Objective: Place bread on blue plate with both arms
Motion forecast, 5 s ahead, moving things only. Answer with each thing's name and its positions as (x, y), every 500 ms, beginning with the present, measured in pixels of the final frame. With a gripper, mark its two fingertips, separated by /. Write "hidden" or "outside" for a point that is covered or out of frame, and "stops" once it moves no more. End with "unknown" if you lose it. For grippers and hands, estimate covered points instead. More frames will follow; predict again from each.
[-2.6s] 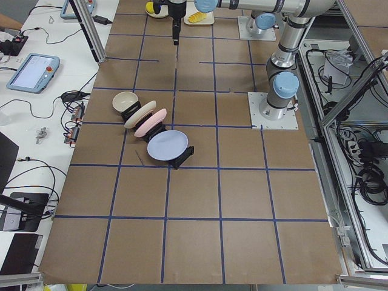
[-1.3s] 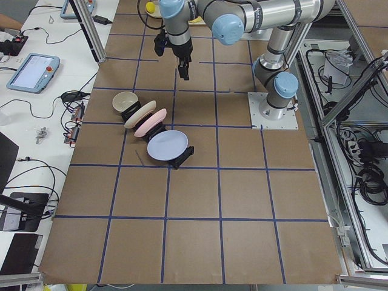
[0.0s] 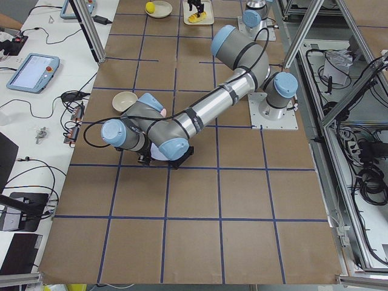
blue plate: (167, 145) (167, 145) (167, 145) (167, 145) hidden hidden hidden (186, 74) (188, 56) (185, 50) (179, 53)
yellow ridged bread: (198, 17) (198, 17) (198, 17) (198, 17) hidden hidden hidden hidden hidden hidden (186, 5)
left gripper: (153, 159)/(151, 154) (152, 159)/(150, 154) (153, 158)/(153, 154) (154, 157)/(154, 154) (155, 156)/(155, 153) (158, 154)/(158, 152) (168, 130)/(168, 128) (172, 88)/(172, 86) (176, 67)/(176, 65) (173, 59)/(173, 57) (166, 59)/(166, 57)
right gripper: (191, 11)/(199, 16) (194, 15)/(201, 20) (195, 15)/(200, 20) (195, 16)/(200, 19) outside outside outside outside outside outside (187, 6)/(187, 10)

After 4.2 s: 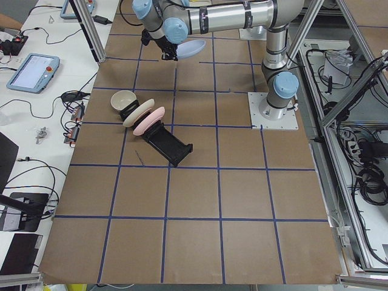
blue plate: (189, 49) (183, 51) (177, 53) (176, 55) stops
yellow ridged bread: hidden hidden (186, 5) (183, 9) (180, 16) (177, 32) (174, 43) (173, 50) (174, 52) stops
left gripper: (177, 59)/(177, 58) (170, 59)/(170, 57) (163, 59)/(163, 57) (162, 60)/(162, 57) (160, 61)/(160, 56) (159, 58)/(157, 54) (161, 53)/(158, 49) (163, 49)/(161, 45) (164, 49)/(162, 45) (165, 50)/(163, 46) (167, 50)/(165, 46)
right gripper: outside outside (187, 6)/(187, 10) (184, 10)/(184, 13) (181, 17)/(181, 20) (177, 32)/(177, 36) (175, 42)/(174, 47) (173, 49)/(173, 54) (174, 51)/(174, 56) (174, 52)/(174, 58) (173, 38)/(173, 44)

